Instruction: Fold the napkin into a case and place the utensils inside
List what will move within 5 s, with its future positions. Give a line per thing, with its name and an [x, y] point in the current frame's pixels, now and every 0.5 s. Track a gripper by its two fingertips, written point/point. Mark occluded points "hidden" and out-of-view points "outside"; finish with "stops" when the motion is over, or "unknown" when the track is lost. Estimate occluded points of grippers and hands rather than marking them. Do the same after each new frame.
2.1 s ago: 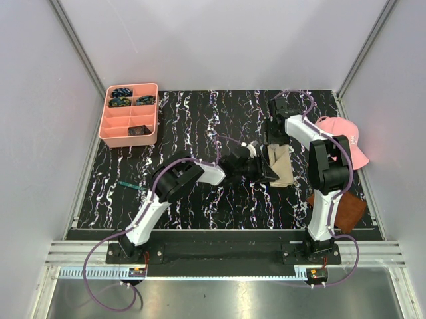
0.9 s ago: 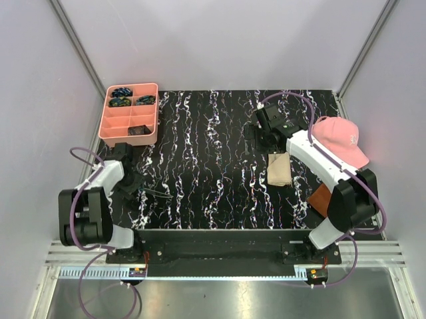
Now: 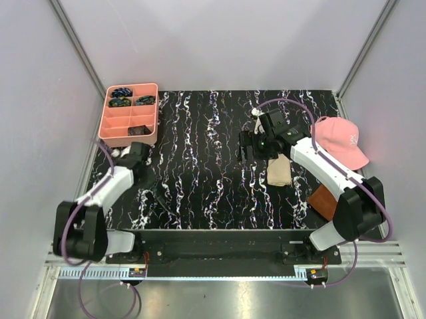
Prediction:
teal-handled knife: [158, 195] [195, 188] [205, 189] [207, 183] [208, 180] [206, 176] [201, 174] [201, 179] [202, 182] [202, 183] hidden
robot's left gripper: [151, 184]/[151, 184] [198, 176]/[198, 176] [206, 175]/[209, 175] [197, 178]/[212, 183] [213, 164]/[223, 170] [219, 162]/[220, 162] [212, 154]/[213, 153] [213, 174]/[214, 173] [212, 178]/[213, 177] stops
robot's right gripper: [238, 160]/[257, 158] [208, 162]/[221, 164] [206, 163]/[206, 163] [218, 157]/[218, 157] [218, 161]/[218, 161] [218, 157]/[220, 158] [211, 175]/[224, 159] [206, 189]/[207, 164] [193, 200]/[190, 177] [190, 195]/[189, 182] [187, 188]/[187, 187]

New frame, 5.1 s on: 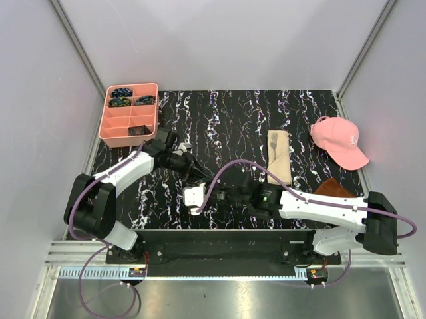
teal-handled knife: hidden [207, 154] [280, 120] [282, 130] [282, 132] [280, 136] [280, 139] [280, 143] [281, 146] [282, 151] [283, 155]
robot's left gripper: [211, 180]/[212, 179] [191, 165]/[200, 151] [239, 167]/[242, 166] [275, 172]/[275, 172] [281, 178]/[281, 178] [282, 184]/[282, 184] [281, 187]/[281, 187] stops
robot's right gripper: [186, 187]/[186, 187] [214, 153]/[214, 153] [281, 98]/[281, 98] [282, 109]/[282, 109] [283, 111]/[283, 111] [280, 114]/[280, 114] [280, 118]/[280, 118] [280, 122]/[280, 122] [283, 126]/[283, 126] [284, 137]/[284, 137] [285, 140]/[285, 140]

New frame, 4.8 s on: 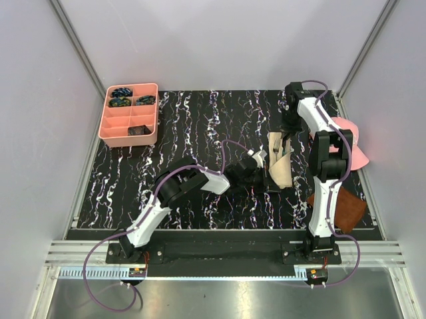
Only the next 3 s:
robot's left gripper: [280, 189]/[280, 189] [281, 189]/[281, 189] [281, 189]/[281, 189] [281, 189]/[281, 189] [280, 189]/[280, 189] [266, 192]/[272, 191] [206, 187]/[216, 192]
robot's right gripper: [286, 138]/[286, 138] [285, 145]/[285, 145] [285, 147]/[285, 147] [283, 147]/[285, 147] [282, 147]/[289, 148] [270, 129]/[287, 131] [240, 183]/[257, 183]

